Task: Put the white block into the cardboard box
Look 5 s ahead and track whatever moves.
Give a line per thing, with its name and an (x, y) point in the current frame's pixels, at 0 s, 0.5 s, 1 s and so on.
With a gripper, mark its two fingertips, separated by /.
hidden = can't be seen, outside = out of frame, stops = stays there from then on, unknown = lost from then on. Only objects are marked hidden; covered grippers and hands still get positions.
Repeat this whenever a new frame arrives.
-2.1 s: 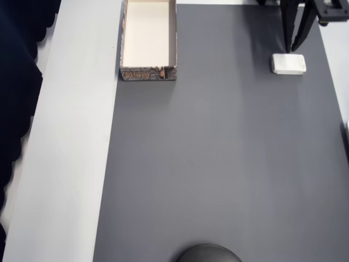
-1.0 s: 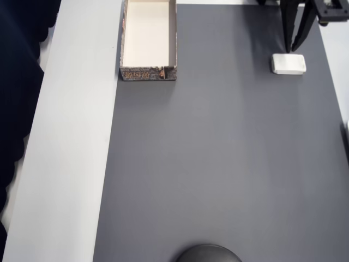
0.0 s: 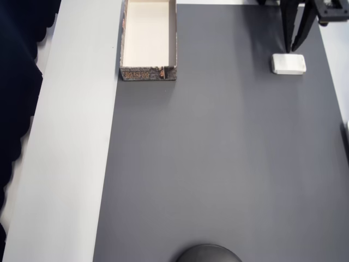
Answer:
black gripper: (288, 52)/(293, 51) (288, 52)/(293, 51) (287, 52)/(292, 51) (286, 44)/(291, 43) (290, 35)/(295, 34) (294, 35)/(299, 34) (297, 38)/(302, 38) (299, 42)/(305, 41) (300, 45)/(306, 44) (300, 47)/(305, 47) (299, 49)/(305, 49)

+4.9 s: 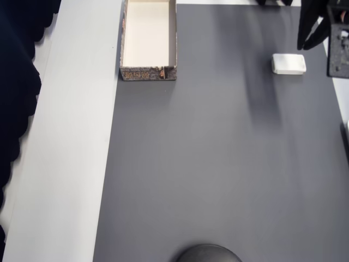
black gripper: (299, 49)/(305, 49) (298, 49)/(304, 49) (298, 47)/(298, 45) (301, 49)/(300, 46) (302, 50)/(302, 47) (304, 50)/(303, 46) (303, 50)/(302, 45) (302, 50)/(302, 45) (302, 51)/(302, 46) (301, 51)/(301, 37) (300, 51)/(300, 24)

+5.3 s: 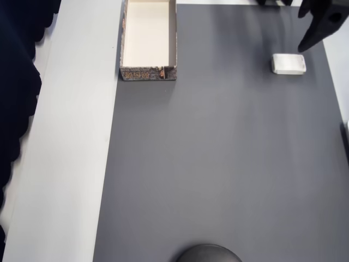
black gripper: (299, 51)/(299, 17) (299, 51)/(299, 17) (299, 56)/(298, 17) (300, 59)/(297, 19) (301, 62)/(296, 24) (301, 67)/(294, 29) (301, 67)/(292, 27) (299, 71)/(289, 31) (297, 77)/(287, 37) (296, 78)/(286, 40) (294, 78)/(285, 43)

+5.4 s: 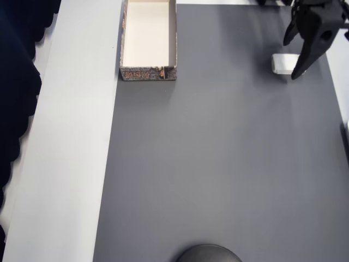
black gripper: (293, 79)/(285, 45) (291, 79)/(284, 49) (291, 79)/(284, 49) (290, 78)/(283, 50) (290, 77)/(283, 52) (290, 76)/(284, 53) (289, 74)/(284, 52) stops

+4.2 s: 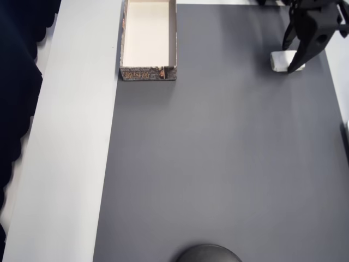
white block: (287, 61) (287, 61) (287, 61) (288, 63) (288, 63) (292, 53) (283, 49) (257, 41) (213, 32) (173, 20) (156, 21)
black gripper: (289, 73)/(284, 50) (289, 73)/(284, 50) (289, 74)/(284, 51) (289, 73)/(285, 54) (289, 73)/(286, 54) (292, 61)/(291, 42) (277, 52)/(288, 40) (247, 40)/(266, 37) (202, 29)/(222, 31) (163, 17)/(182, 19) (146, 19)/(164, 20)

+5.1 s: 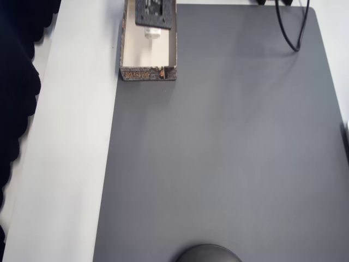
white block: (153, 21) (151, 28) (149, 34) (148, 39) stops
black gripper: (144, 20)/(162, 21) (142, 27)/(160, 27) (140, 34)/(157, 34) (139, 38)/(159, 38) (137, 34)/(165, 35) (136, 29)/(168, 30) outside outside (307, 31)/(314, 29) (302, 38)/(308, 36) (286, 44)/(291, 43)

